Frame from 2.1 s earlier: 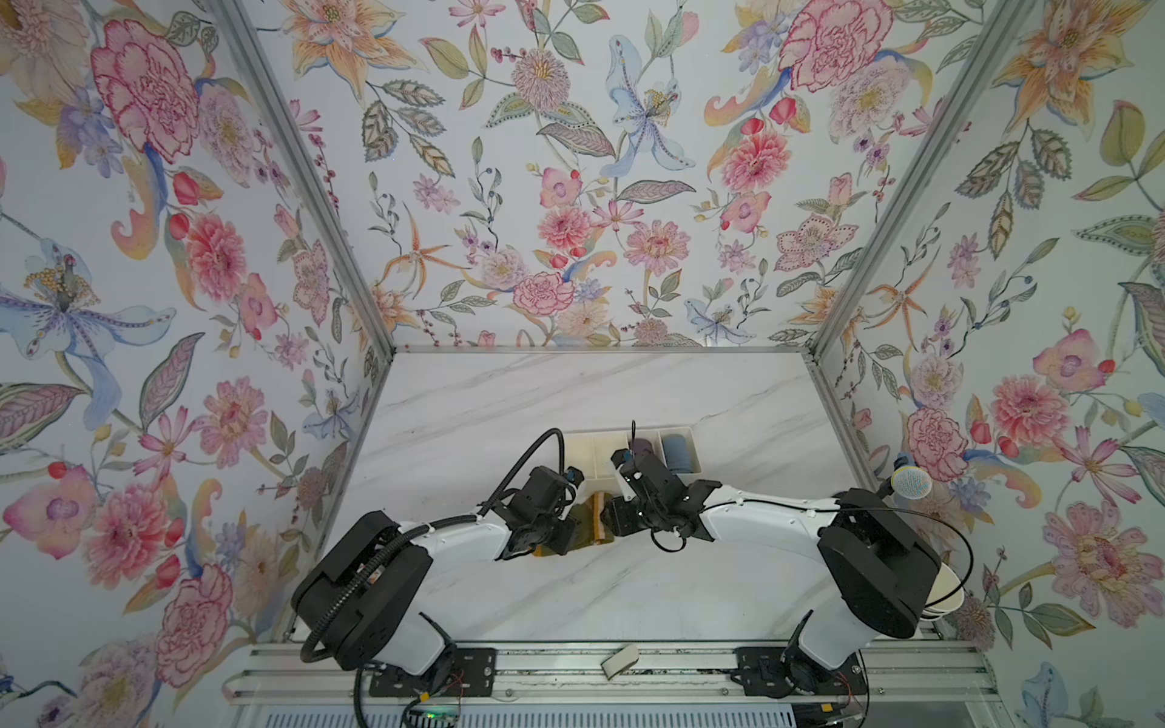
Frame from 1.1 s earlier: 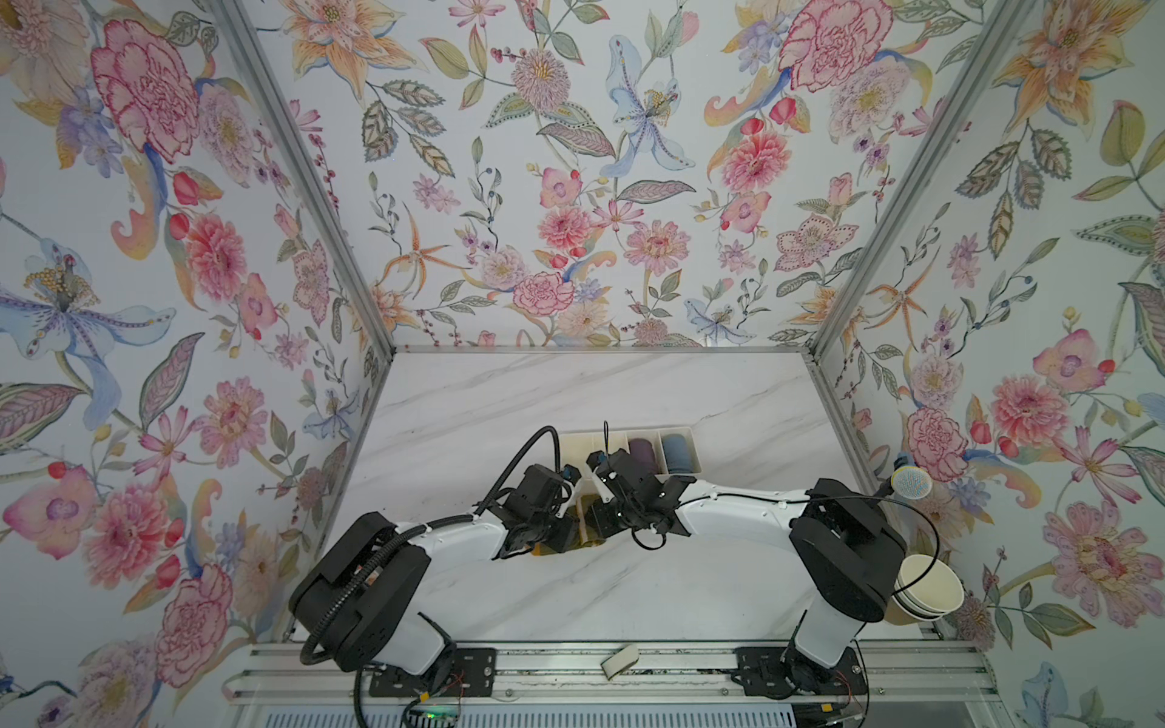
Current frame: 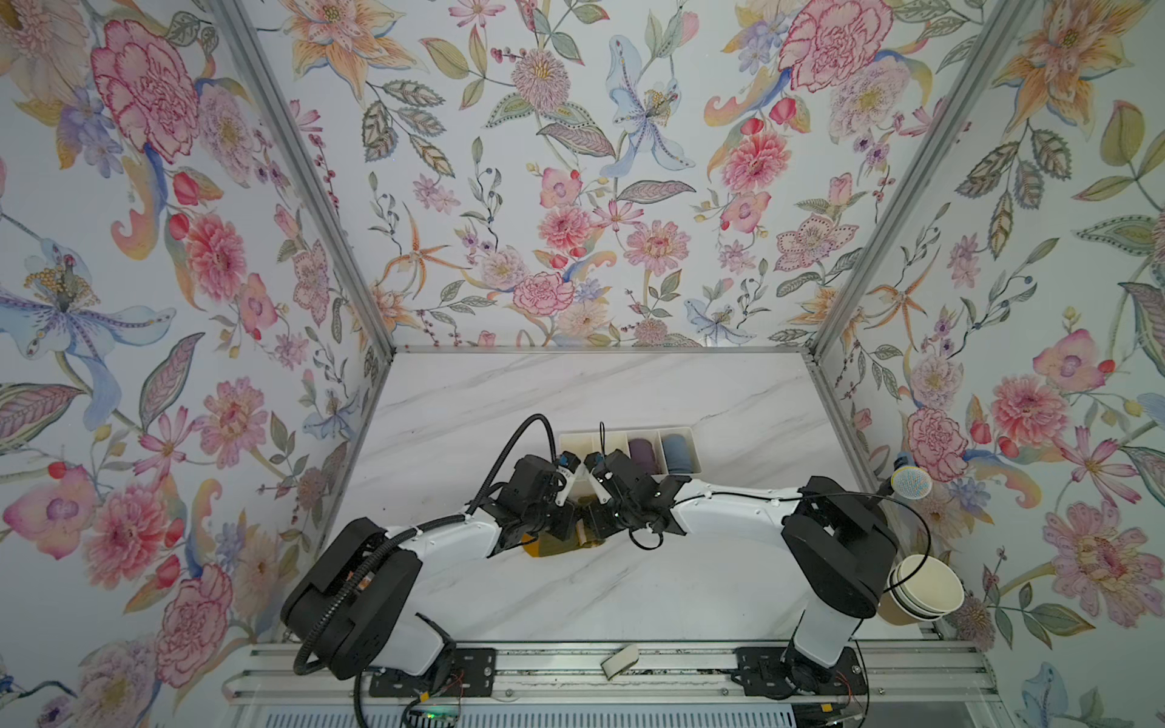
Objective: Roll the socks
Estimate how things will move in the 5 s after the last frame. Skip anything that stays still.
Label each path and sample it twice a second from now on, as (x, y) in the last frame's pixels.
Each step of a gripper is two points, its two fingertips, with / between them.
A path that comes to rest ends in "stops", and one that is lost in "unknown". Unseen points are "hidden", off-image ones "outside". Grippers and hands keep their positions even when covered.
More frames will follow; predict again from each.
olive and mustard socks: (564, 526) (566, 526) (566, 526) (568, 525) (570, 523) (573, 521) (576, 521) (583, 522) stops
robot's left gripper: (583, 513)/(584, 513) (583, 516)/(584, 516) (582, 516)/(583, 516) (579, 519)/(580, 519) (577, 524)/(578, 524) (581, 522)/(582, 522) (582, 521)/(583, 521) (581, 524)/(582, 524) (604, 520)/(604, 521) stops
robot's right gripper: (584, 522)/(593, 518) (588, 523)/(600, 519) (594, 526)/(606, 525) (593, 527)/(605, 528) (592, 529)/(603, 530) (590, 525)/(602, 526) (594, 524)/(598, 524) (607, 526)/(611, 525) (607, 531)/(611, 530) (610, 532)/(614, 531) (615, 522)/(628, 518)

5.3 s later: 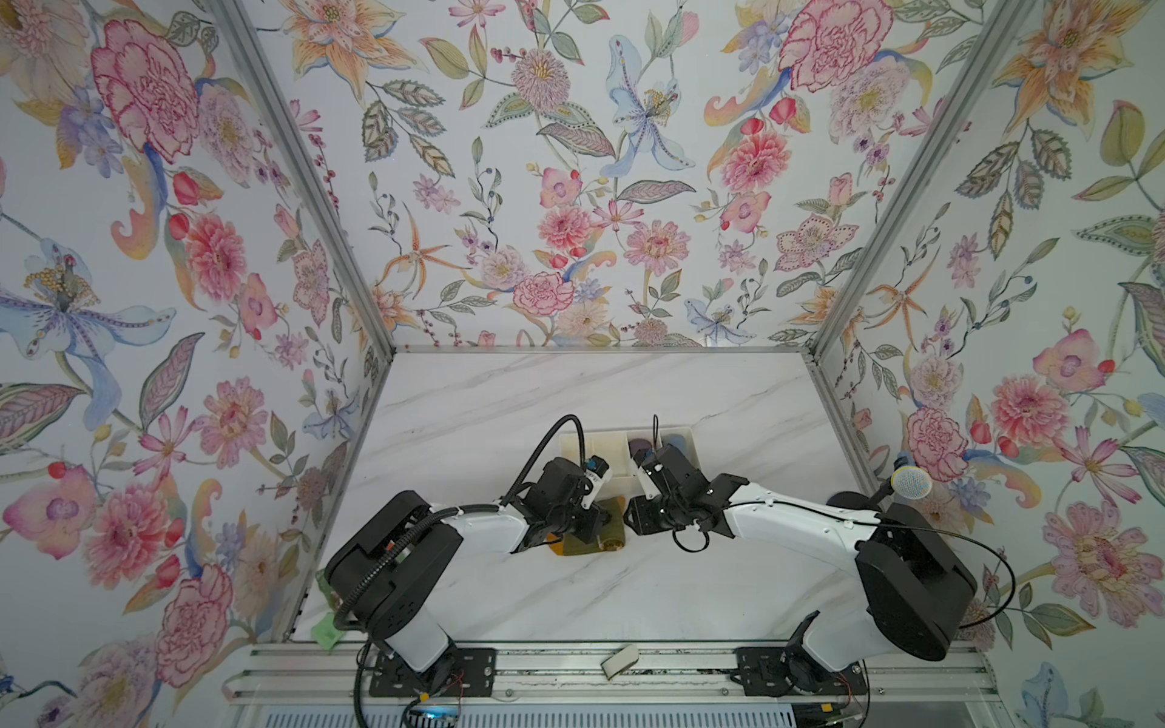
robot's left gripper: (609, 518)/(610, 519) (607, 520)/(608, 521) (606, 522)/(607, 522) (601, 523)/(602, 523) (594, 525)/(595, 525) (588, 528)/(589, 528) (587, 528)/(588, 528) (585, 529)/(585, 529) stops
robot's right gripper: (625, 520)/(638, 517) (628, 529)/(641, 526) (621, 525)/(633, 522) (615, 525)/(627, 522) (609, 525)/(620, 522) (609, 526)/(621, 523) (606, 528)/(618, 524) (596, 527)/(608, 523) (585, 529)/(600, 524) stops

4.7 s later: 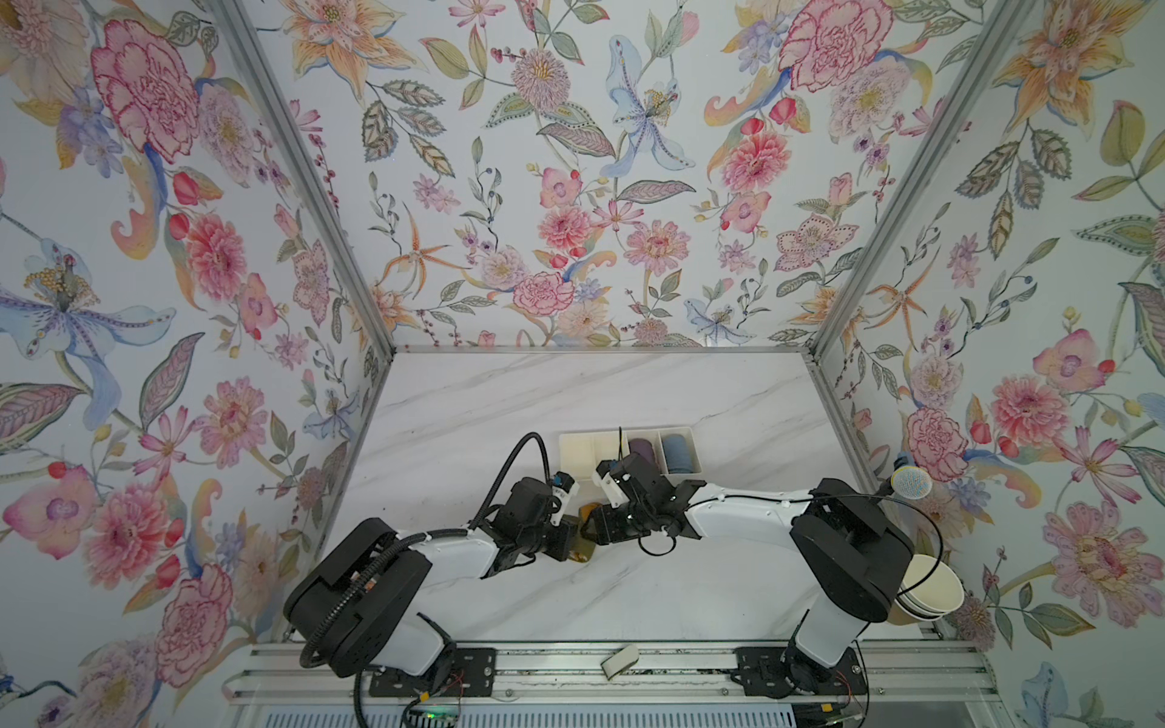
robot's right gripper: (582, 535)/(600, 531) (579, 533)/(596, 530) (585, 530)/(589, 529) (584, 530)/(589, 529) (584, 530)/(589, 529) (584, 530)/(589, 529) (586, 530)/(591, 529) (590, 529)/(605, 526) (606, 529)/(621, 527) stops

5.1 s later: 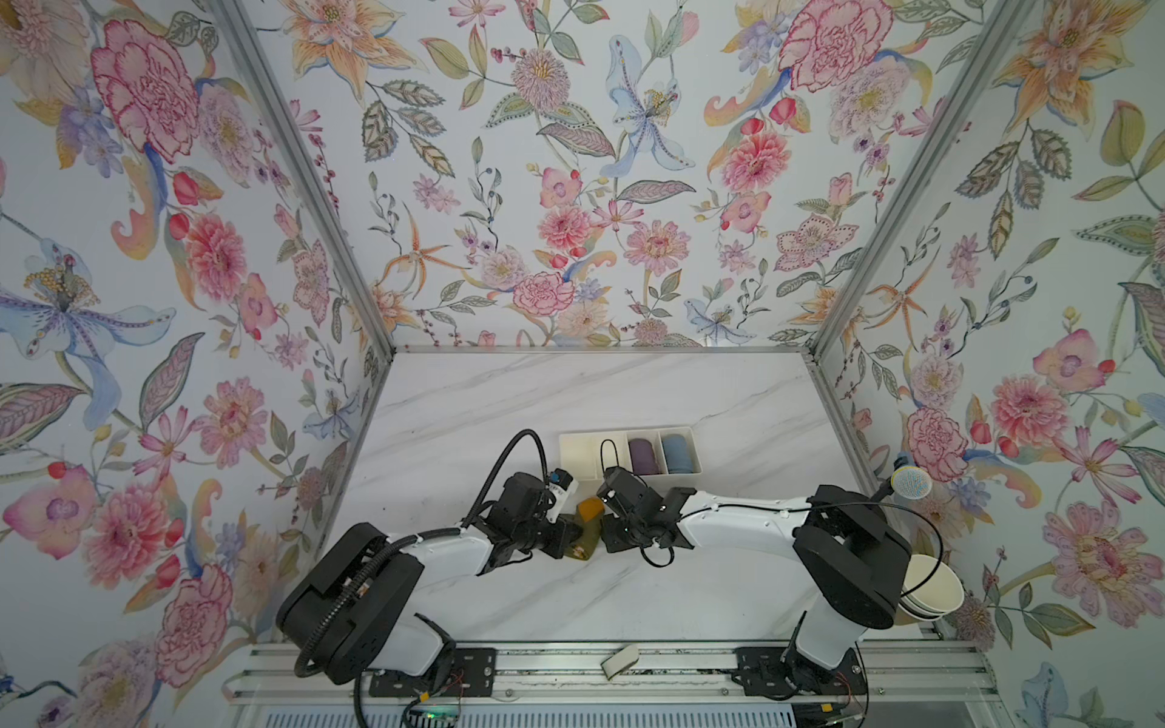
robot's right gripper: (602, 536)/(618, 532) (602, 534)/(617, 530) (597, 533)/(612, 529) (589, 532)/(603, 528) (583, 533)/(597, 529) (574, 534)/(586, 531) (569, 533)/(582, 530) (571, 532)/(585, 531) (577, 529)/(590, 529) (582, 527)/(593, 527) (589, 525)/(595, 525)

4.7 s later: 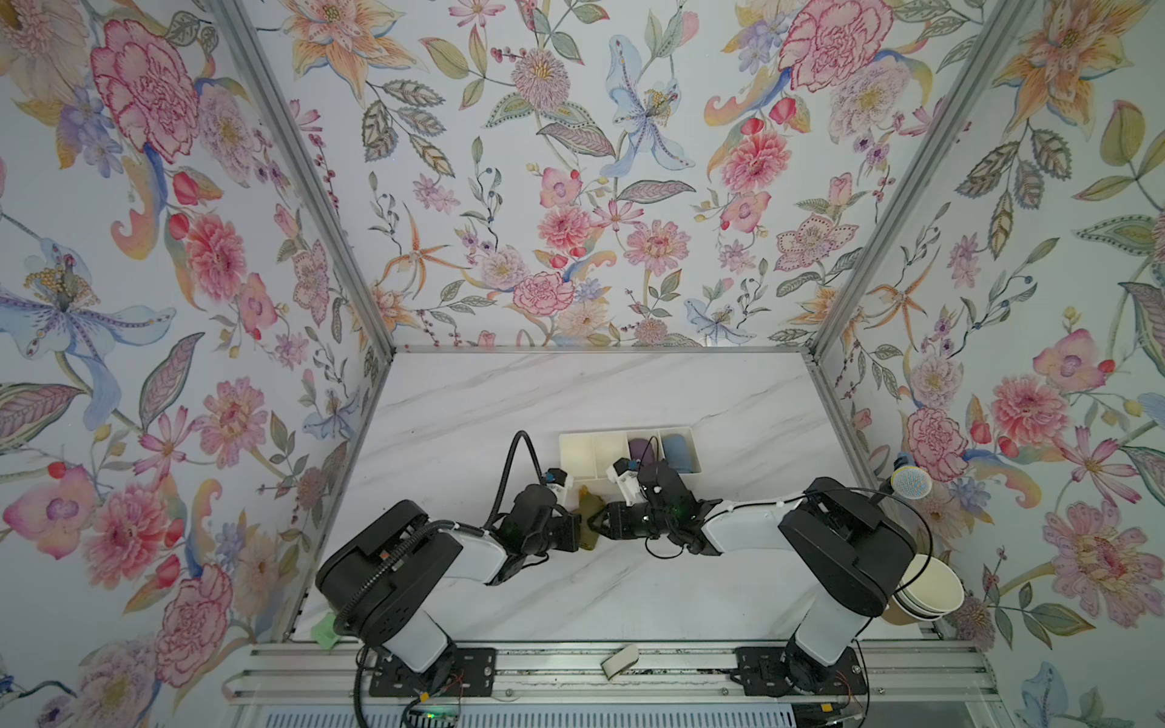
robot's left gripper: (591, 526)/(591, 527) (592, 526)/(593, 526) (574, 533)/(579, 534) (562, 533)/(567, 535) (556, 517)/(559, 518) (574, 529)/(575, 530) (576, 536)/(576, 536) (571, 530)/(572, 531) (571, 524)/(572, 524) (568, 517)/(568, 517) (567, 515)/(568, 515)

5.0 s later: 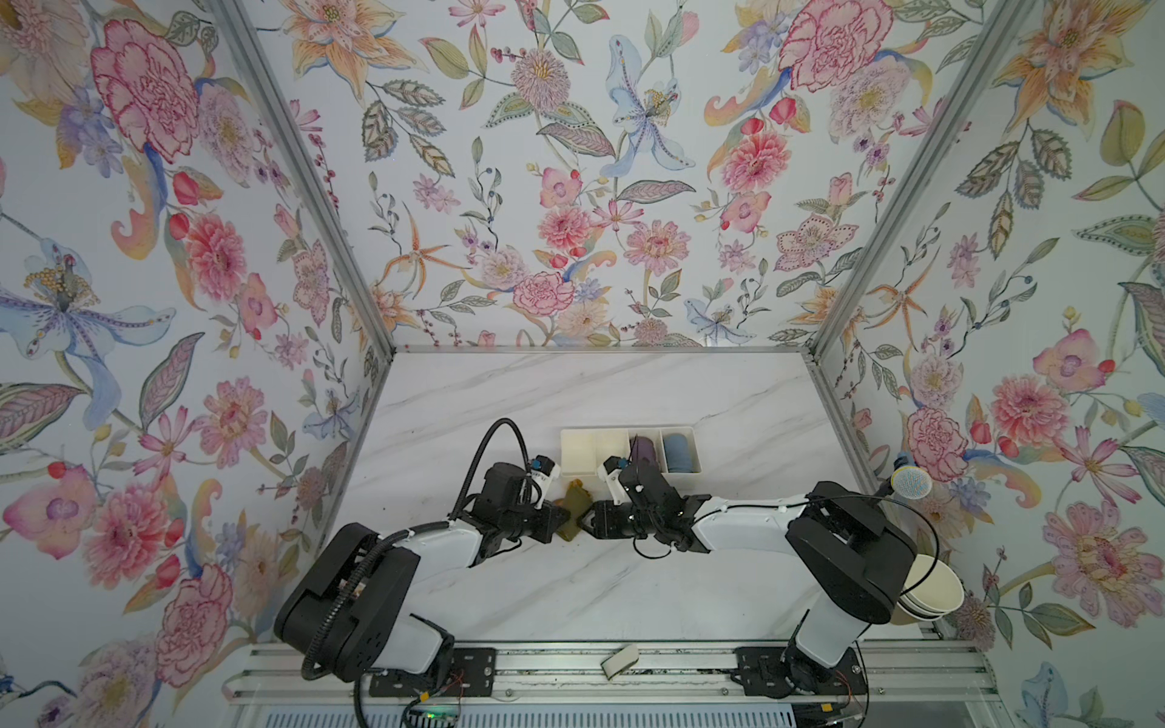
robot's left gripper: (567, 515)/(568, 515) (567, 514)/(568, 514) (566, 511)/(566, 511) (566, 512)/(567, 513) (575, 524)/(576, 524) (589, 537)/(590, 537) (593, 540)/(594, 541) (587, 531)/(588, 531) (586, 528)/(587, 529) (581, 524)/(582, 525) (578, 522)/(578, 523)
robot's right gripper: (578, 523)/(591, 523) (576, 521)/(588, 522) (579, 515)/(579, 515) (581, 516)/(582, 517) (590, 526)/(590, 526) (602, 538)/(602, 538) (608, 544)/(608, 543) (609, 534)/(618, 531) (616, 536)/(627, 533) (603, 530)/(613, 527) (600, 523)/(611, 520)

